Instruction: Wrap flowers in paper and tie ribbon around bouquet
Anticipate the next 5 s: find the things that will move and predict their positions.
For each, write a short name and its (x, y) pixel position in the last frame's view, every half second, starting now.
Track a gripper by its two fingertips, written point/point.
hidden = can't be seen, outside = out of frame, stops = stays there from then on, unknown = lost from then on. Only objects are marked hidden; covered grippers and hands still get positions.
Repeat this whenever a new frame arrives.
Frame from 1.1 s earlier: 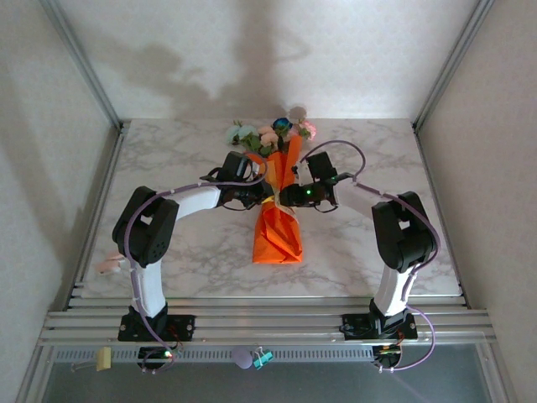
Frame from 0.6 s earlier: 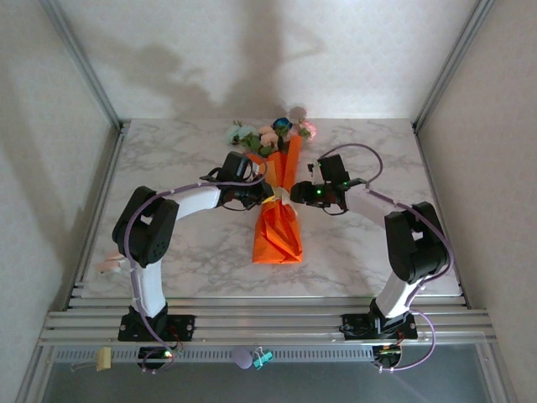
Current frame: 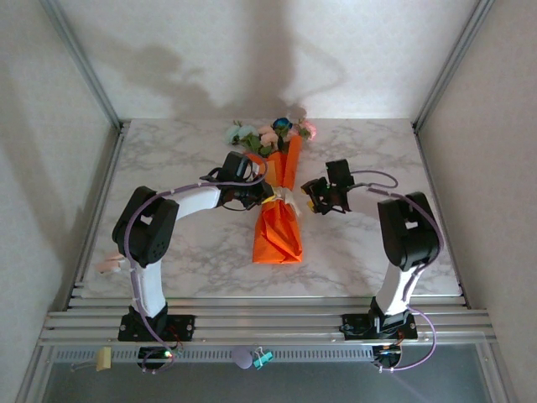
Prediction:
cream ribbon: (283, 199) (283, 198) (280, 197) (279, 197) (277, 199) (274, 200) (272, 201) stops
robot's left gripper: (274, 196)/(274, 196) (274, 196)/(274, 196) (273, 195)/(273, 195) (272, 193)/(272, 193) (261, 198)/(261, 198) (252, 204)/(252, 204) (238, 211)/(238, 211) (227, 213)/(227, 213) (221, 214)/(221, 214) (219, 213)/(219, 213) (216, 212)/(216, 212)
robot's right gripper: (303, 192)/(308, 202) (293, 197)/(295, 211) (289, 197)/(289, 211) (292, 201)/(292, 201) (301, 196)/(301, 197) (305, 194)/(306, 194) (307, 188)/(307, 188) (310, 186)/(310, 186) (315, 185)/(315, 185) (322, 185)/(322, 185) (331, 184)/(331, 184)

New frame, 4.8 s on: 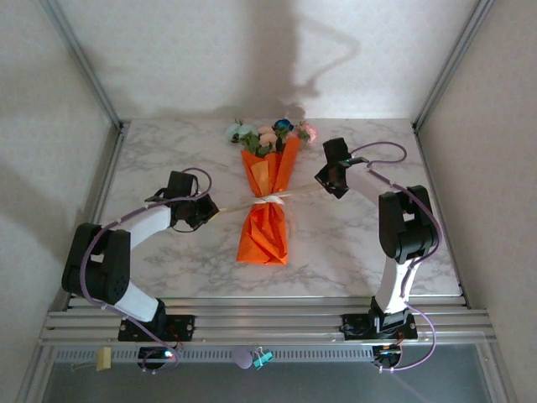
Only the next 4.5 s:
cream ribbon: (269, 201) (269, 201) (270, 201) (272, 201) (275, 201) (286, 201) stops
robot's left gripper: (216, 212)/(216, 212) (214, 211)/(214, 211) (211, 210)/(211, 210) (210, 211)/(210, 211) (208, 212)/(208, 212) (204, 216)/(214, 204) (153, 175)/(174, 154) (136, 221)/(164, 209) (134, 200)/(162, 189) (139, 195)/(168, 187)
robot's right gripper: (328, 185)/(328, 185) (333, 185)/(333, 186) (336, 184)/(336, 185) (338, 186)/(338, 186) (341, 186)/(341, 186) (337, 177)/(352, 195) (367, 165)/(394, 183) (354, 210)/(383, 214) (354, 194)/(383, 198) (355, 192)/(383, 196)

